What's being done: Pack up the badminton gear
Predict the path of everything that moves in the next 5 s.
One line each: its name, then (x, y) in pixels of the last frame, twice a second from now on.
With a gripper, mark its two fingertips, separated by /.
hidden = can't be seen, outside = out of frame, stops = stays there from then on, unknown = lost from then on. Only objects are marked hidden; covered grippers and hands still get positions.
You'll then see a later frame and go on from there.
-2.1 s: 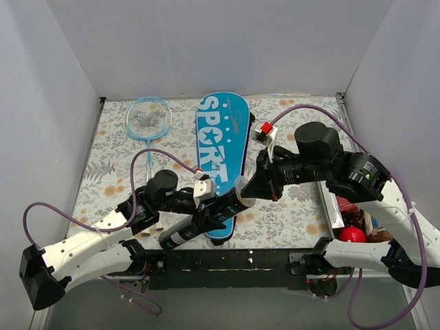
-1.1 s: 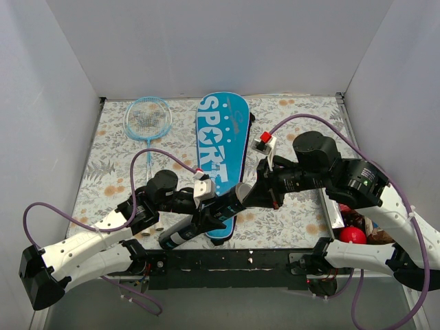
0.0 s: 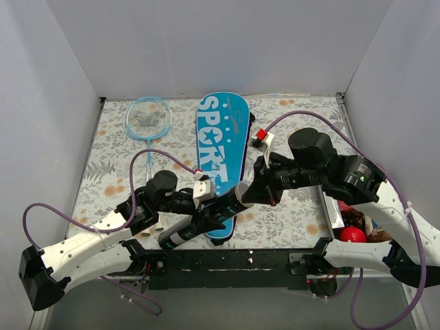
translucent tube cap: (244, 192) (244, 195) (243, 195) (243, 196) (243, 197) (241, 197) (241, 197) (241, 198) (240, 199) (238, 202) (239, 196)
robot's right gripper: (241, 199)/(241, 199) (240, 202)/(240, 202) (237, 207)/(239, 203) (235, 207)/(238, 201) (239, 198)/(240, 196) (245, 194)/(246, 193) (245, 195)/(246, 195) (244, 195)/(245, 194) (241, 194)/(241, 193) (238, 197)/(238, 197) (239, 181)/(240, 180)

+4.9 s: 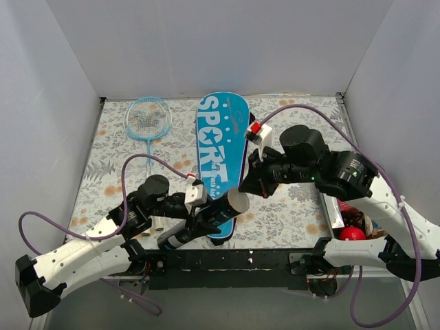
black shuttlecock tube: (203, 219) (208, 204) (185, 156) (137, 156) (118, 164) (118, 177) (99, 186) (89, 190) stops
translucent tube cap: (238, 200) (249, 173) (224, 102) hidden hidden hidden (86, 145) stops
robot's left gripper: (222, 211)/(222, 231) (226, 190)/(231, 207) (193, 131)/(208, 140) (126, 133)/(143, 129) (99, 149)/(115, 144) (98, 162)/(119, 157) (93, 138)/(118, 131) (159, 144)/(183, 143) (149, 139)/(175, 137) (140, 159)/(164, 152) (141, 169)/(161, 159)
robot's right gripper: (238, 188)/(238, 187) (272, 156)/(277, 152) (267, 165)/(271, 163) (249, 184)/(252, 182) (247, 205)/(250, 203) (246, 211)/(249, 208) (245, 209)/(249, 205) (250, 172)/(264, 170) (192, 182)/(204, 177) (211, 176)/(224, 173) (235, 182)/(249, 179)

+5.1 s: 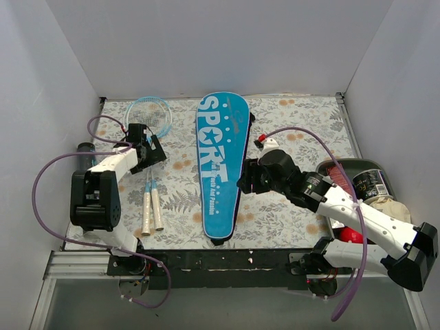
blue badminton racket: (148, 162) (148, 162) (153, 161) (159, 162) (162, 156) (204, 135) (251, 148) (273, 159) (273, 165) stops
blue badminton racket: (150, 161) (150, 161) (152, 160) (155, 161) (159, 155) (199, 135) (246, 150) (272, 161) (272, 167) stops
robot's left gripper: (142, 169)/(162, 160) (144, 169)/(160, 162) (151, 167)/(155, 166) (158, 167)/(160, 167) (161, 161)/(162, 161) (198, 141)/(200, 141) (250, 158)/(251, 158) (271, 169)/(272, 169) (272, 173)/(276, 174) (268, 174)/(282, 176) (227, 170)/(243, 175)
robot's right gripper: (236, 183)/(250, 180) (239, 188)/(253, 185) (239, 190)/(253, 187) (240, 193)/(253, 190) (241, 193)/(254, 190) (257, 181)/(273, 179) (289, 173)/(308, 174) (295, 178)/(313, 179) (294, 181)/(312, 182) (294, 182)/(312, 183) (293, 187)/(311, 188)

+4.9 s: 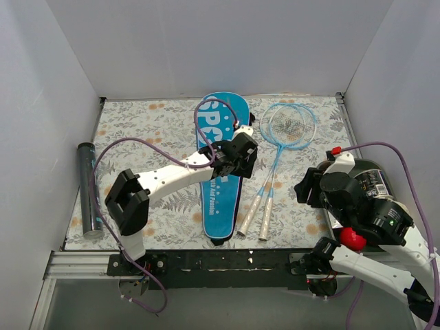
robot's left gripper: (231, 167)/(247, 171) (220, 190)/(235, 196) (223, 195)/(237, 202) (230, 201)/(231, 202) (230, 196)/(231, 197) (224, 199)/(225, 200) (219, 189)/(220, 189) stops
robot's right gripper: (294, 186)/(312, 187) (292, 190)/(310, 191) (291, 192)/(309, 193) (292, 193)/(310, 194) (285, 193)/(304, 194) (265, 186)/(285, 186) (275, 174)/(293, 178) (276, 163)/(290, 167) (274, 158)/(285, 160) (274, 157)/(281, 159) (275, 158)/(279, 159)

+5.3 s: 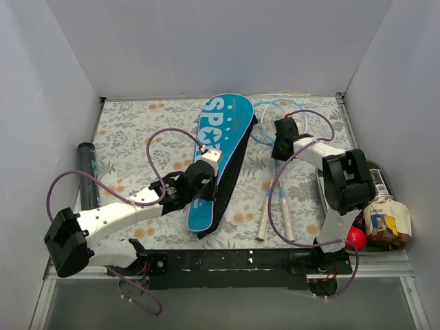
blue badminton racket: (275, 166) (278, 158) (272, 191) (274, 219) (263, 218) (236, 190) (230, 175) (227, 169) stops
blue SPORT racket bag: (221, 163) (221, 163) (221, 162) (222, 160) (222, 160) (219, 162) (214, 164) (211, 165) stops
robot's right gripper: (277, 157)/(278, 157) (280, 151)/(281, 152) (271, 177)/(272, 177) (274, 207)/(275, 207) (262, 206)/(263, 206) (234, 186)/(235, 185) (232, 161)/(233, 161) (227, 160)/(238, 159) (241, 204)/(252, 200) (240, 228)/(254, 223) (241, 230)/(245, 228)

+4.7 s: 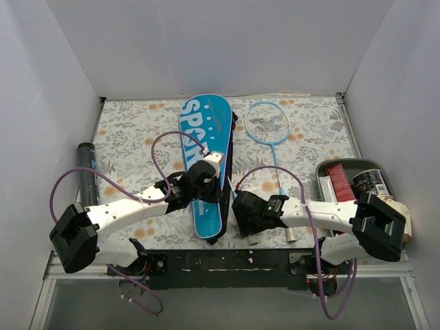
blue badminton racket: (226, 169) (223, 167) (215, 160) (208, 163) (210, 169) (223, 179) (231, 182) (235, 182) stops
blue SPORT racket bag: (208, 166) (208, 167) (202, 169) (195, 172) (197, 177) (209, 184) (218, 187) (224, 187) stops
robot's left gripper: (221, 193)/(222, 193) (221, 195)/(222, 195) (221, 199)/(222, 200) (220, 203)/(221, 203) (222, 206)/(223, 207) (231, 219)/(232, 220) (238, 224)/(239, 224) (238, 225)/(239, 226) stops
robot's right gripper: (240, 233)/(253, 228) (239, 227)/(245, 225) (229, 210)/(236, 208) (218, 217)/(224, 215) (217, 212)/(228, 207) (239, 208)/(252, 206) (250, 226)/(255, 226) (245, 230)/(251, 229) (245, 233)/(253, 232) (246, 235)/(248, 234) (244, 231)/(246, 231)

